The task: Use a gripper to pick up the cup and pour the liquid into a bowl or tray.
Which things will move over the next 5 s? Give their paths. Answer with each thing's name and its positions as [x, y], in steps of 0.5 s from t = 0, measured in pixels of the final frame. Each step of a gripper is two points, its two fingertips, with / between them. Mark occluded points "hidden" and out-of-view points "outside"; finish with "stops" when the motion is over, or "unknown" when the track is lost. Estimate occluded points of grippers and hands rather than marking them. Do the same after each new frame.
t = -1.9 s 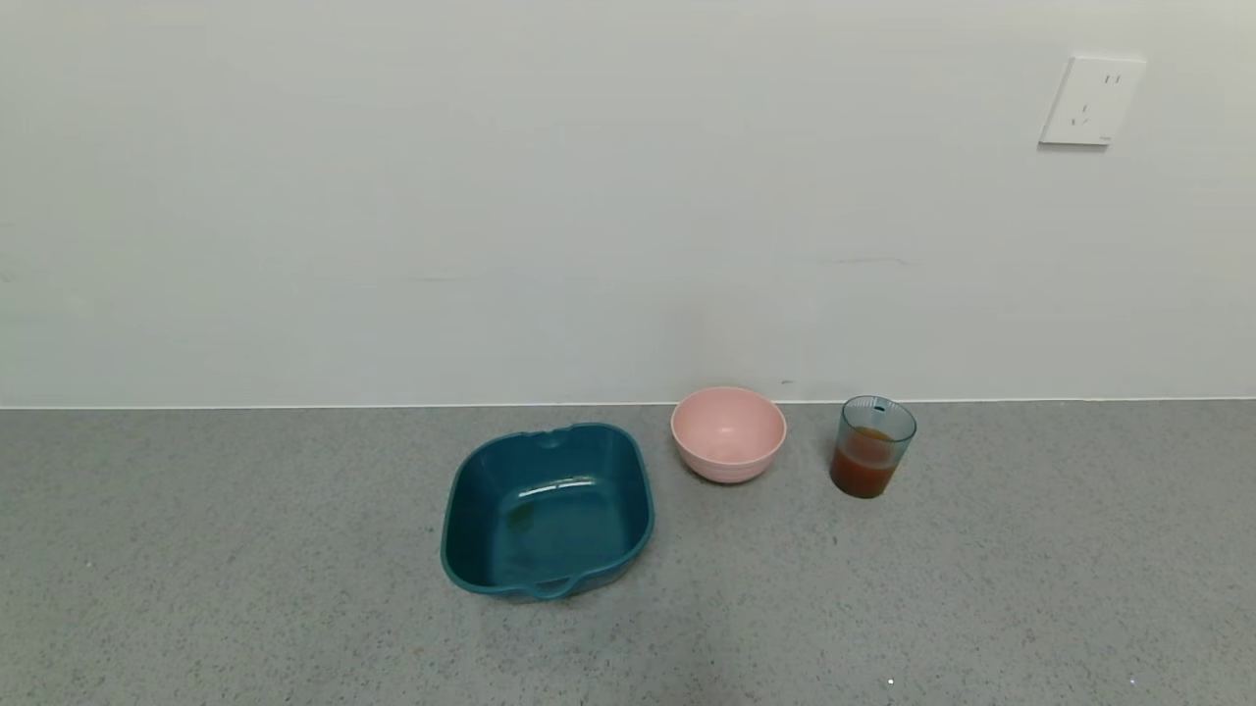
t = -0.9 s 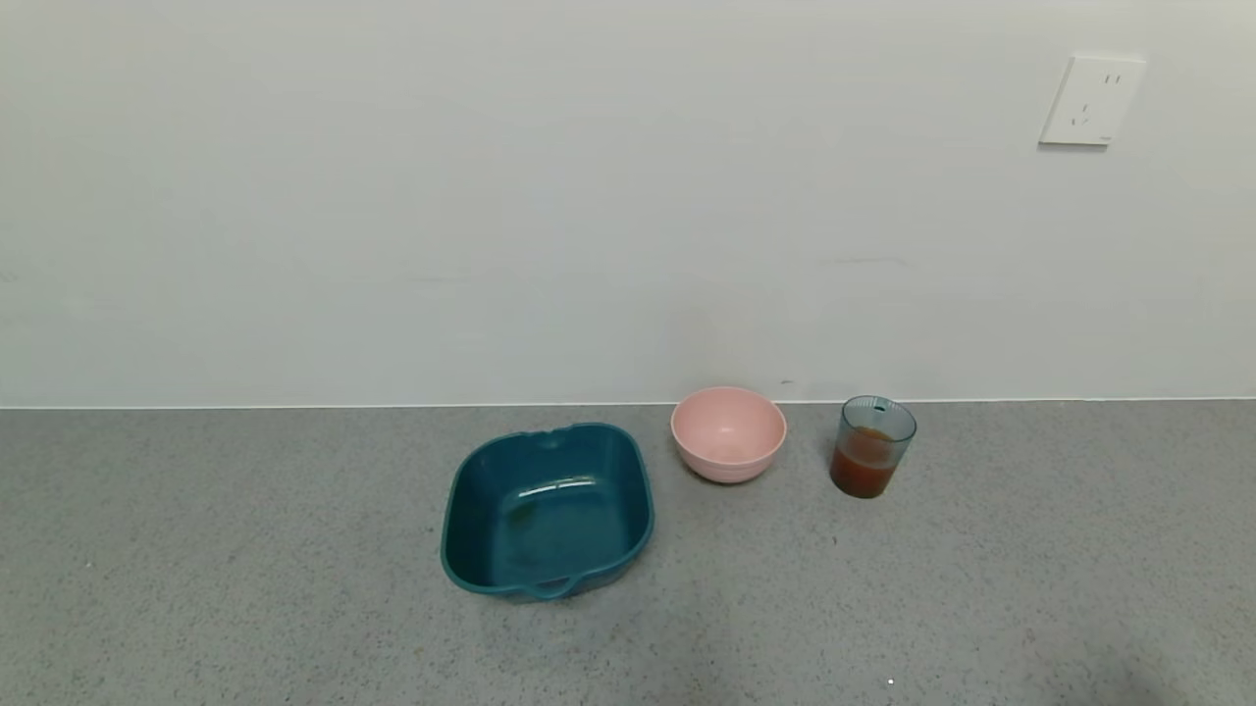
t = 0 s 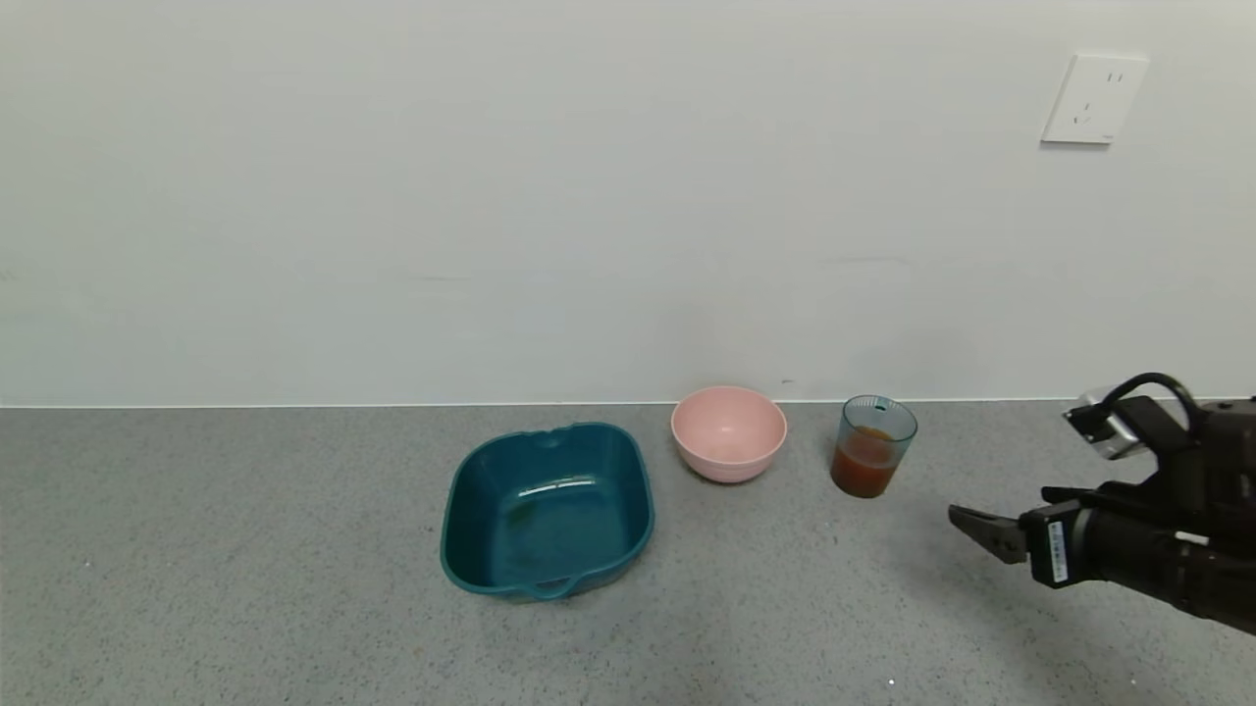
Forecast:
translucent blue cup: [871, 447] [871, 447] [871, 447] [871, 447] [871, 447] [871, 447] [869, 445] [868, 443] [869, 441] [871, 427] [873, 412]
robot's right gripper: [953, 513]/[1041, 493] [874, 514]/[953, 496] [853, 490]/[928, 479] [844, 466]/[917, 460] [837, 461]/[909, 457] [834, 446]/[905, 446] [830, 440]/[900, 441] [830, 441]/[899, 442] [836, 442]/[891, 443] [837, 442]/[892, 443] [839, 433]/[894, 433]

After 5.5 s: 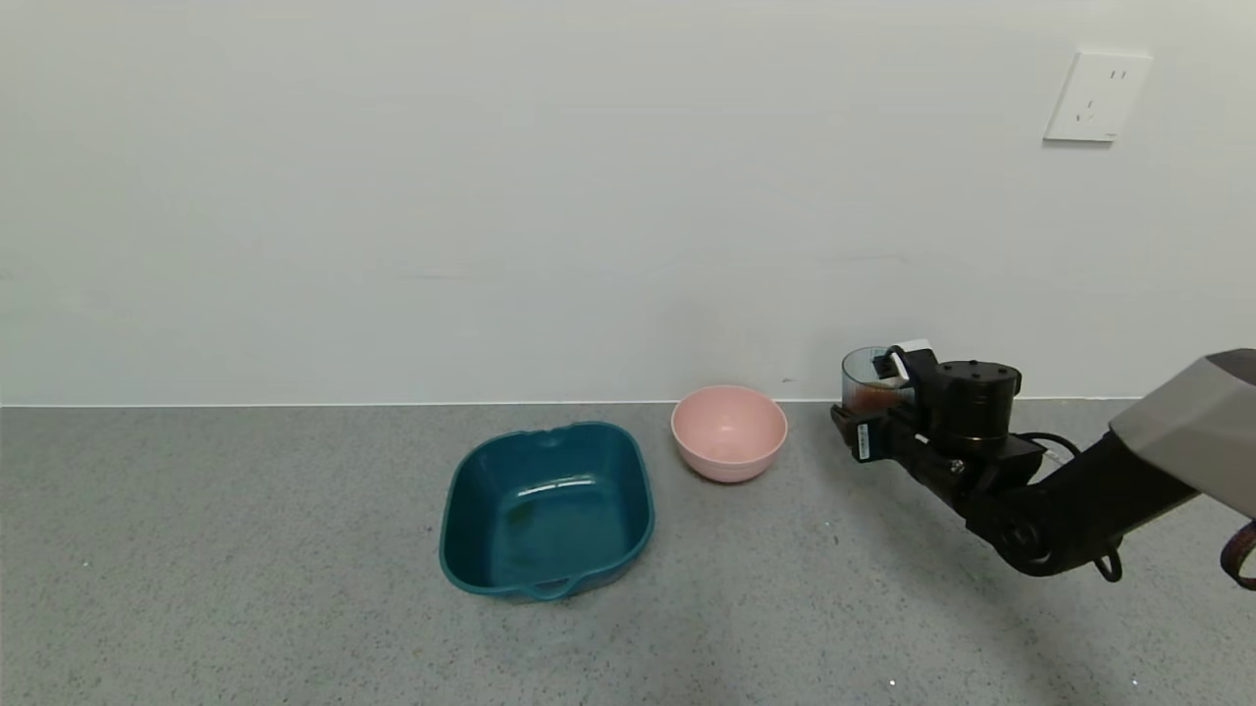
translucent blue cup: [875, 398] [870, 383] [861, 372] [846, 366] [833, 361] [814, 369] [798, 375] [792, 374] stops
robot's right gripper: [841, 407]/[898, 397] [841, 396]/[898, 373] [835, 391]/[888, 361] [825, 389]/[875, 354] [815, 382]/[860, 345] [799, 392]/[838, 351] [788, 397]/[823, 352] [789, 397]/[816, 349] [796, 388]/[814, 336] [806, 384]/[816, 330] [812, 380]/[812, 326]

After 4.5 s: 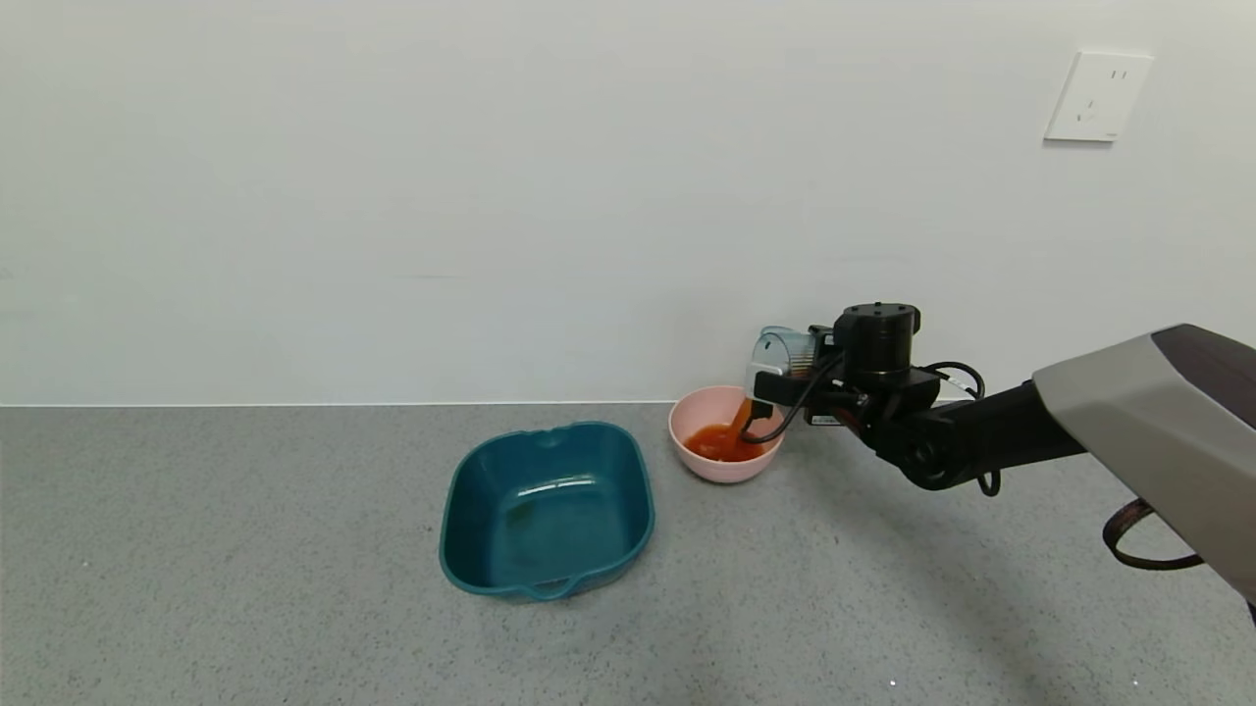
translucent blue cup: [795, 365] [793, 365] [789, 361] [787, 359] [784, 360] [784, 359] [787, 362] [815, 372] [860, 385] [885, 410] [911, 408]
robot's right gripper: [807, 383]/[816, 329] [812, 380]/[811, 326] [812, 376]/[803, 323] [814, 371]/[799, 319] [811, 372]/[795, 320] [810, 372]/[794, 321] [810, 373]/[804, 319] [816, 397]/[843, 342] [846, 408]/[898, 371] [859, 426]/[922, 410] [872, 411]/[934, 416]

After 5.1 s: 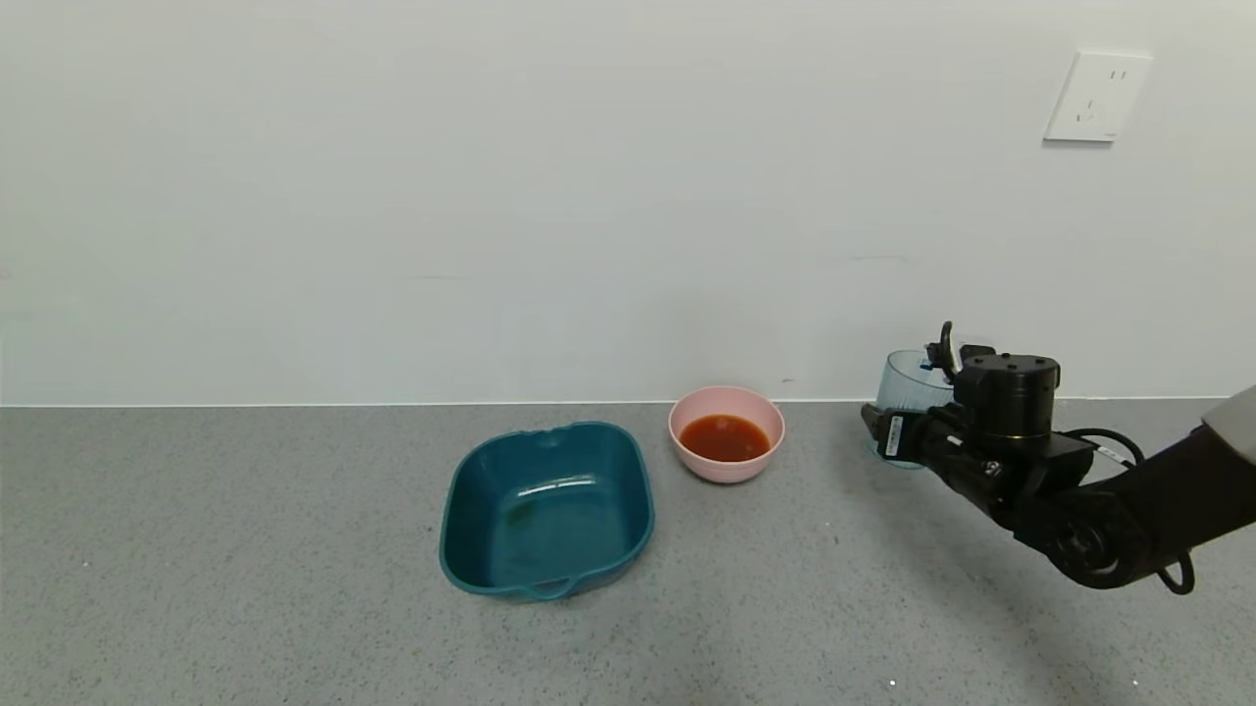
translucent blue cup: [914, 408] [931, 417] [948, 426] [941, 443] [940, 451] stops
robot's right gripper: [875, 409]/[937, 415] [892, 417]/[955, 424] [909, 425]/[970, 431] [903, 447]/[961, 452] [904, 453]/[961, 458] [898, 458]/[965, 462] [902, 460]/[974, 460] [971, 452]/[1058, 446] [1151, 463]/outside outside outside

